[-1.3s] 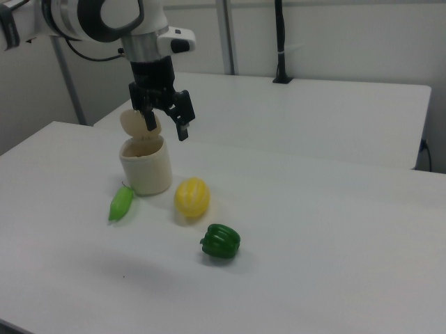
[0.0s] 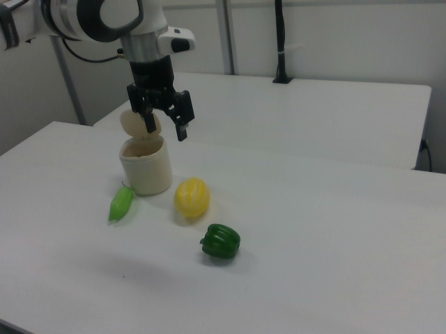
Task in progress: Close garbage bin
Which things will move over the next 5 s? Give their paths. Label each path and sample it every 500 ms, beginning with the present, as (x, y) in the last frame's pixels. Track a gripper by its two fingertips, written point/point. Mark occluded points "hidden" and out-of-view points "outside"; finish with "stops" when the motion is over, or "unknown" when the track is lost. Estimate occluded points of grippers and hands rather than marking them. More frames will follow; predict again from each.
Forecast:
beige bin lid: (141, 123) (141, 123) (141, 123) (141, 123) (141, 123) (141, 123) (141, 123) (141, 124) (140, 127) (141, 135) (142, 141)
gripper: (182, 137)/(154, 130) (170, 139)/(160, 137) (144, 132)/(144, 132) (140, 113)/(140, 113) (149, 102)/(149, 102) (152, 96)/(152, 96) (143, 93)/(143, 93) (143, 100)/(142, 100) (138, 117)/(138, 117) (137, 130)/(137, 130) (141, 144)/(141, 144)

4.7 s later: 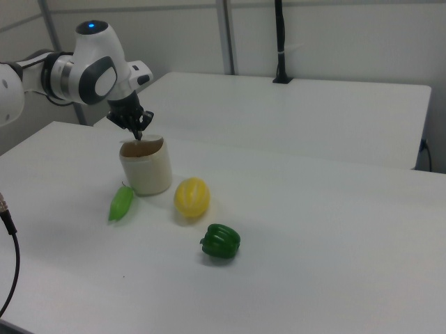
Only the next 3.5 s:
gripper: (140, 137)/(140, 137) (141, 150)/(141, 150) (142, 151)/(141, 151) (147, 137)/(147, 136) (171, 135)/(158, 132) (188, 144)/(156, 133) (191, 140)/(160, 129) (188, 145)/(161, 134)

